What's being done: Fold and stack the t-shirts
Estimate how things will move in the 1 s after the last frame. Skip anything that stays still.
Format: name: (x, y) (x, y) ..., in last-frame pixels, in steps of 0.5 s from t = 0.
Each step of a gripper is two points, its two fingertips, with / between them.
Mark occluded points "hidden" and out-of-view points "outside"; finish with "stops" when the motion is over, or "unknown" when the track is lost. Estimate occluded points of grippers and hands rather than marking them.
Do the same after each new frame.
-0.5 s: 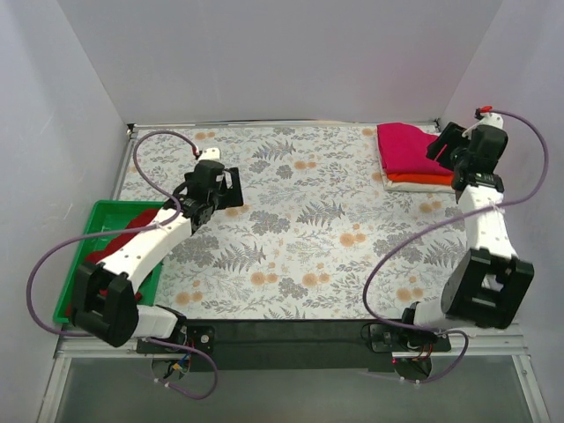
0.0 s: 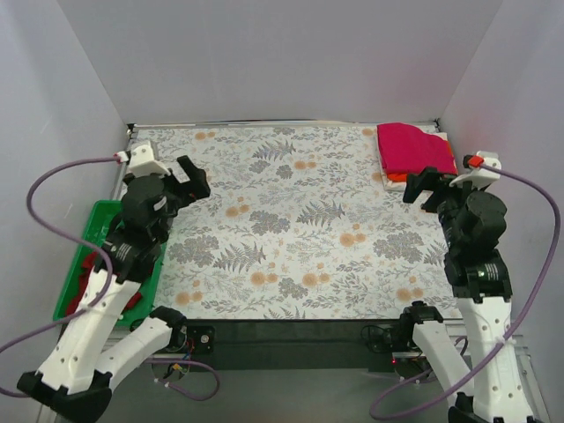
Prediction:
robot's left gripper: (169, 181)/(204, 170) (157, 206)/(190, 191) (163, 210)/(193, 193)
robot's right gripper: (412, 173)/(446, 177) (412, 199)/(452, 204) (412, 201)/(452, 206)

